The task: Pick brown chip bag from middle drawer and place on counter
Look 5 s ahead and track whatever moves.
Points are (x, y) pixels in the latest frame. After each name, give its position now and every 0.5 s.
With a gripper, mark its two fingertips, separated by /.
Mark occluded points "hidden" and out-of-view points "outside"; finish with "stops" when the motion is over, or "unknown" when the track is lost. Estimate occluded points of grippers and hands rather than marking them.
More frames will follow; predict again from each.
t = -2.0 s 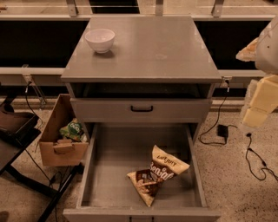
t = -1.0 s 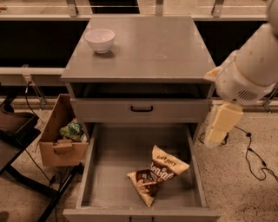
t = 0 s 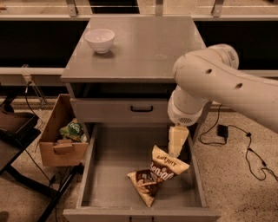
brown chip bag: (157, 175) (157, 175) (157, 175) (156, 175) (156, 175) (153, 179) (152, 182) (151, 177) (149, 172) (157, 164) (172, 154)
robot gripper: (173, 157)/(172, 113) (172, 166)/(169, 128) (170, 178)/(165, 144) (167, 188)/(160, 156) (163, 196)/(154, 165) (157, 192)/(154, 174) (155, 190)/(153, 181) (153, 184)/(151, 176) (150, 177)/(149, 170) (158, 167)/(157, 160) (173, 156)/(171, 147)

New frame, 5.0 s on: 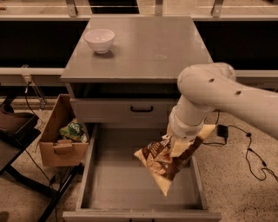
brown chip bag: (172, 154) (183, 137) (194, 120) (199, 102) (192, 84) (198, 72) (212, 38) (230, 13) (231, 15) (226, 21) (219, 23)
robot gripper: (173, 156)/(171, 147) (184, 138)/(181, 128) (195, 119)/(192, 109) (199, 100)/(196, 90) (190, 80)/(189, 72) (193, 69)/(192, 61) (204, 35)/(202, 27) (221, 6)/(218, 1) (223, 8)/(220, 3) (220, 15)/(217, 6) (215, 16)/(212, 8)

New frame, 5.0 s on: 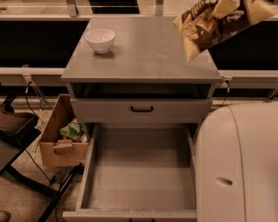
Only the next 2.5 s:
brown chip bag: (219, 23) (201, 34) (175, 48) stops
robot gripper: (215, 16)/(212, 8) (201, 27)/(199, 19) (179, 43)/(179, 36) (178, 48)/(177, 33) (177, 53)/(176, 30) (176, 56)/(175, 28)

